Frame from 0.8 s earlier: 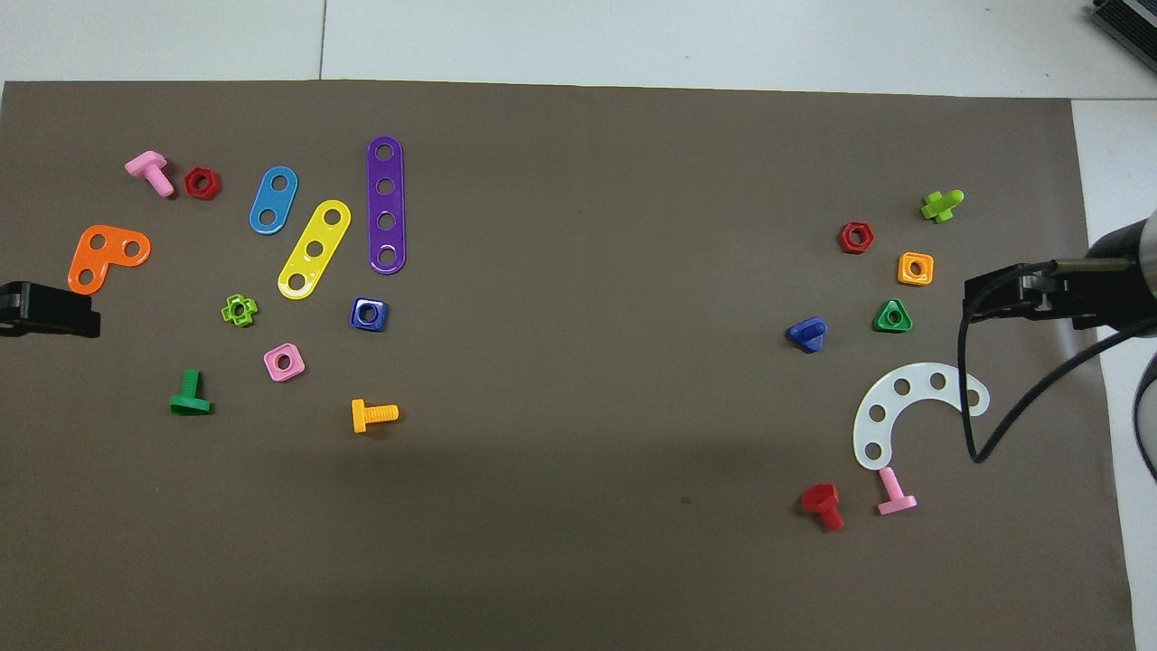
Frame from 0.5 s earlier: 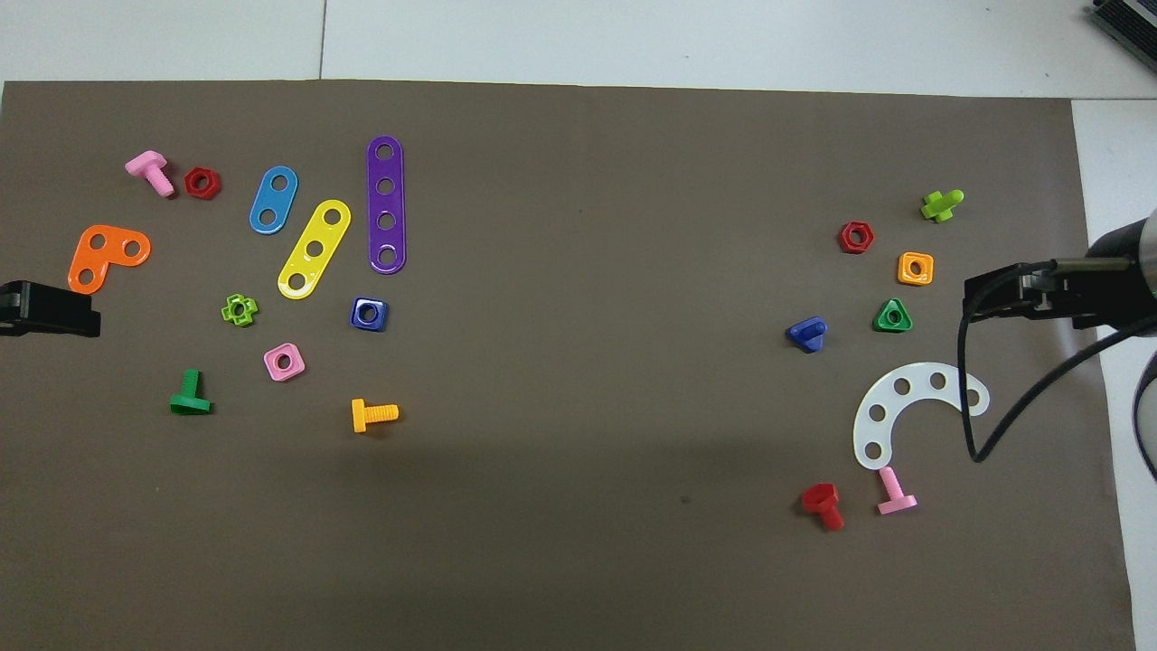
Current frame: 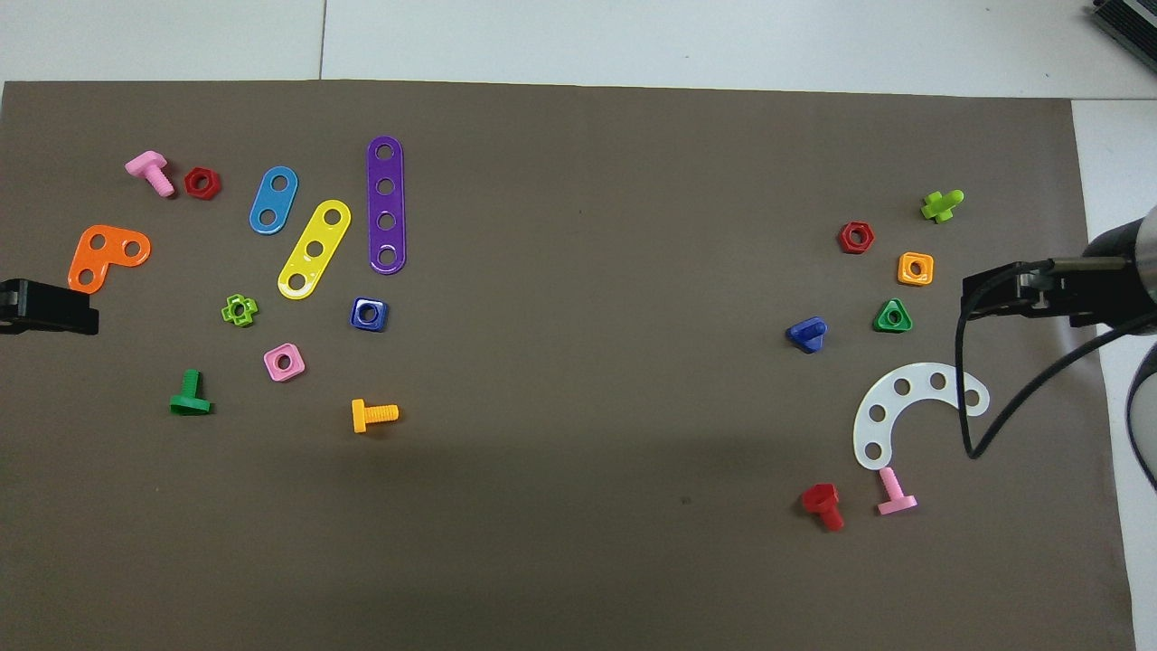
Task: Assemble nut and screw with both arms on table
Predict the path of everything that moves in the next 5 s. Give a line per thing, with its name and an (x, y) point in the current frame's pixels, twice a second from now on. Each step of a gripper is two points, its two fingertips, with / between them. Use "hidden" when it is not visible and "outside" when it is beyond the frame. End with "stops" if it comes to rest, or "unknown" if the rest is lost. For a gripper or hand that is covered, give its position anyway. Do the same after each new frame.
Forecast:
blue square nut: (369, 315) (369, 315) (369, 315) (369, 315) (369, 315) (369, 315) (368, 321) (342, 293) (360, 283) (431, 293) hidden
blue triangular-head screw: (806, 335) (806, 335) (806, 335) (806, 335) (806, 335) (808, 330) (732, 333) hidden hidden (589, 387) (589, 387)
robot's left gripper: (78, 317)/outside (133, 307)/(36, 313) (266, 285)/(189, 281) (331, 287)/(265, 272) (383, 310)/(326, 293) (392, 321)/(343, 305) (376, 333)/(346, 326) (349, 287)/(313, 290) (371, 275)/(336, 287) (443, 277)/(412, 294) (546, 332)/(516, 349)
robot's right gripper: (1071, 312)/(970, 307) (1003, 312)/(915, 309) (932, 311)/(857, 312) (851, 311)/(798, 316) (839, 324)/(795, 332) (826, 329)/(808, 332) (754, 318)/(741, 320) (641, 361)/(627, 361) (600, 389)/(586, 388) (654, 363)/(589, 355) (847, 334)/(767, 322)

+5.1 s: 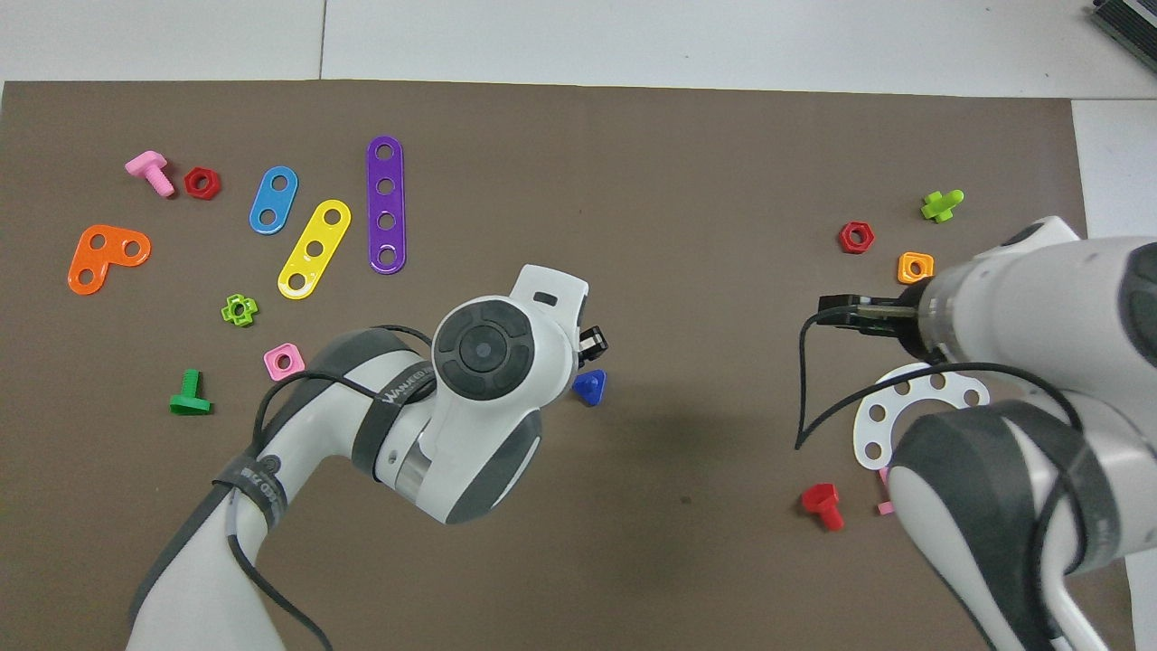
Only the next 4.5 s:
robot's left gripper: (572, 356)/(542, 372) (614, 376)/(585, 391) (602, 366)/(573, 381) (600, 368)/(571, 382) (601, 368)/(571, 382) (603, 360)/(573, 375) (609, 391)/(579, 405) (614, 382)/(577, 400) (565, 335)/(516, 362) (394, 356)/(330, 372)
robot's right gripper: (918, 326)/(834, 315) (1061, 295)/(966, 285) (1091, 292)/(995, 282) (1075, 312)/(979, 308) stops

